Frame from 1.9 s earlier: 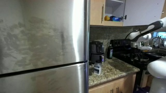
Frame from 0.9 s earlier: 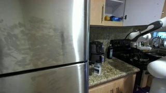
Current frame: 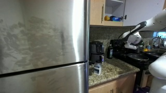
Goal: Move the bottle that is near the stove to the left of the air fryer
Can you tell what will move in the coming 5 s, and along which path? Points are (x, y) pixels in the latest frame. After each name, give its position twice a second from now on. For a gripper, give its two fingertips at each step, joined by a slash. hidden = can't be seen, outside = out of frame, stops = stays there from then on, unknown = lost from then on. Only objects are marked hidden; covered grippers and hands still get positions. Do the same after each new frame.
gripper: (123, 53)/(117, 52) (120, 47)/(115, 47) (120, 45)/(114, 44) (119, 43)/(114, 41) (118, 43)/(113, 42) (116, 44)/(111, 43) (115, 43)/(110, 42) (114, 44)/(109, 43) (113, 45)/(109, 44) (112, 45)/(110, 44) (112, 45)/(110, 45)

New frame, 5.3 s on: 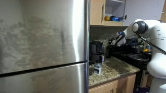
dark oil bottle: (108, 51) (108, 51) (108, 51) (108, 51) (108, 51) (108, 51) (109, 52) (110, 53) (112, 55) (113, 56) (114, 57)
gripper: (113, 45)/(109, 44) (112, 44)/(108, 44) (113, 44)/(108, 43) (111, 44)/(107, 44) (110, 45)/(107, 45) (109, 45)/(107, 45) (110, 45)/(108, 45) (112, 46)/(110, 46) (113, 47)/(112, 47) (114, 48)/(112, 48) (114, 49)/(112, 49)

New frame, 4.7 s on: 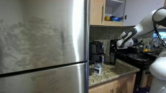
dark oil bottle: (113, 57) (114, 58) (116, 59) (117, 61) (118, 67) (114, 64) (105, 55) (104, 55) (104, 58) (97, 59) (91, 60)
white labelled jar: (98, 68) (98, 68) (98, 68) (98, 68) (98, 68) (98, 68) (98, 68) (98, 68) (98, 68) (96, 69) (94, 70)
gripper: (114, 48)/(112, 49) (114, 49)/(112, 49) (115, 50)/(113, 50) (115, 51)/(113, 51) (110, 58)/(109, 59) (108, 56)/(107, 55) (107, 46)/(106, 46) (102, 46)/(101, 45) (99, 48)/(98, 48) (94, 50)/(94, 51) (90, 49)/(90, 49)

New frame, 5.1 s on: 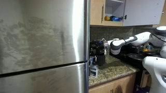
dark oil bottle: (91, 60) (88, 61) (86, 62) hidden hidden hidden hidden hidden hidden hidden (86, 62)
gripper: (90, 49)/(90, 49) (86, 49)/(86, 50) (82, 49)/(82, 50) (82, 49)/(82, 50) (83, 49)/(82, 51) (85, 51)/(84, 52) (86, 52)/(84, 53) (86, 55)/(84, 55) (87, 54)/(85, 55) (89, 55)/(86, 55) (88, 54)/(86, 54)

